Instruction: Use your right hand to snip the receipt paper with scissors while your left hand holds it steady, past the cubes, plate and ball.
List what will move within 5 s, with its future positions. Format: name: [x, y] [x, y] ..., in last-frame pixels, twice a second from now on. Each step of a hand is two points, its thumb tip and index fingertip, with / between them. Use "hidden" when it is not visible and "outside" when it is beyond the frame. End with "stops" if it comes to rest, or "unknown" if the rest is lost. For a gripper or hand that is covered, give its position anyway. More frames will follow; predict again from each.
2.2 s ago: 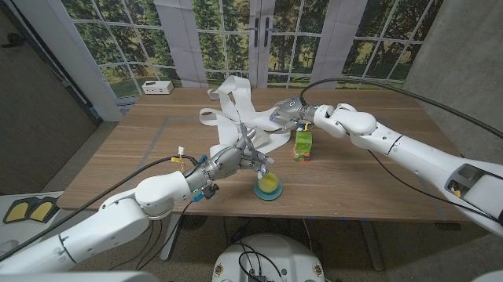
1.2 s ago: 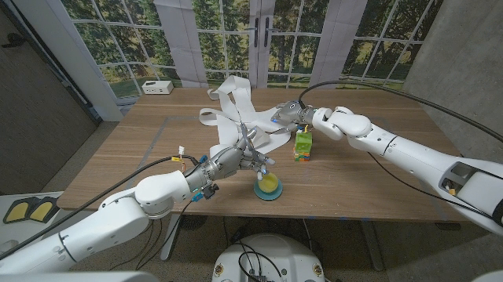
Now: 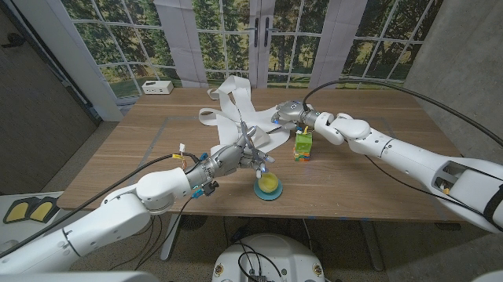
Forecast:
white receipt paper strip: [242, 119] [242, 119] [242, 119] [243, 118] [245, 118] [247, 118] [251, 116] [254, 115] [256, 114] [258, 112] [259, 110]
right: [268, 133]/[273, 120] [268, 132]/[270, 117] [269, 131]/[271, 118] [272, 130]/[273, 119] [278, 124]/[277, 115] [283, 115]/[279, 109] [285, 106]/[283, 98] [286, 103]/[285, 94] [285, 95]/[286, 86] [285, 87]/[287, 79] [284, 81]/[287, 74]

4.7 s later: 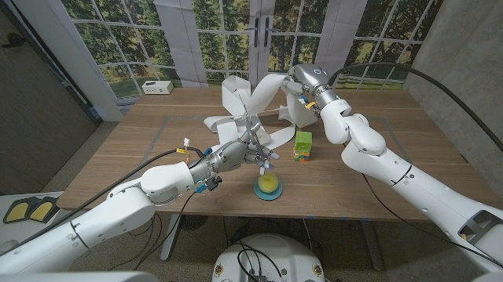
white receipt paper strip: [259, 111] [259, 109] [259, 108] [260, 105] [262, 98] [263, 94] [261, 95] [261, 99] [260, 102] stops
left: [259, 125]/[277, 156] [258, 124]/[277, 156] [258, 124]/[277, 156] [258, 123]/[277, 155] [259, 123]/[278, 155] [259, 123]/[278, 155] [259, 122]/[278, 154] [258, 122]/[278, 154] [257, 121]/[278, 153] [255, 120]/[278, 152] [249, 116]/[277, 151]
right: [284, 84]/[288, 76] [284, 80]/[287, 73] [284, 77]/[288, 68] [286, 70]/[288, 60] [289, 52]/[288, 43] [288, 42]/[286, 32] [284, 48]/[280, 35] [284, 55]/[278, 43] [284, 63]/[276, 51] [286, 68]/[276, 56] [293, 67]/[282, 55]

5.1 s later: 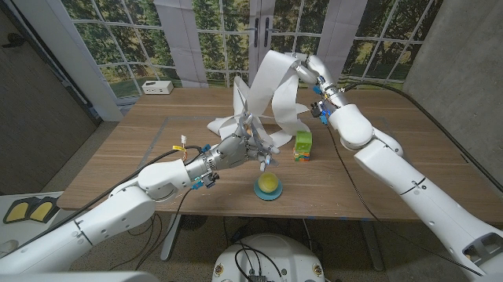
grey and orange scissors: [250, 127] [251, 125] [255, 125] [261, 124] [266, 123] [271, 121] [277, 121] [279, 121] [279, 121] [277, 117] [275, 115]
left: [248, 115]/[277, 150] [248, 114]/[278, 150] [252, 113]/[282, 148] [259, 111]/[288, 146] [264, 110]/[294, 146] [269, 110]/[300, 146] [274, 110]/[305, 146] [276, 110]/[306, 147] [277, 109]/[306, 147] [275, 106]/[304, 141] [273, 103]/[304, 138]
right: [295, 67]/[284, 55] [296, 69]/[288, 60] [297, 72]/[291, 66] [298, 74]/[292, 67] [297, 74]/[292, 69] [293, 74]/[289, 70] [291, 74]/[287, 70] [292, 74]/[288, 70] [296, 75]/[291, 72] [298, 78]/[293, 75] [300, 80]/[295, 76]

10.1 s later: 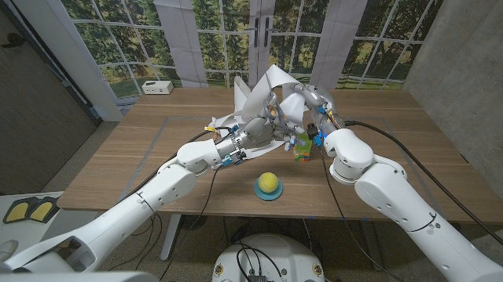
grey and orange scissors: [273, 107] [273, 108] [273, 107] [276, 105] [275, 104] [273, 104] [270, 102] [265, 100] [260, 97] [254, 94] [248, 92]
left: [270, 96]/[302, 130] [270, 96]/[301, 129] [271, 96]/[300, 129] [276, 99]/[300, 129] [281, 108]/[299, 130] [287, 118]/[299, 130] [286, 119]/[297, 129] [283, 117]/[293, 127] [280, 115]/[290, 125] [274, 111]/[285, 121] [270, 108]/[281, 118]

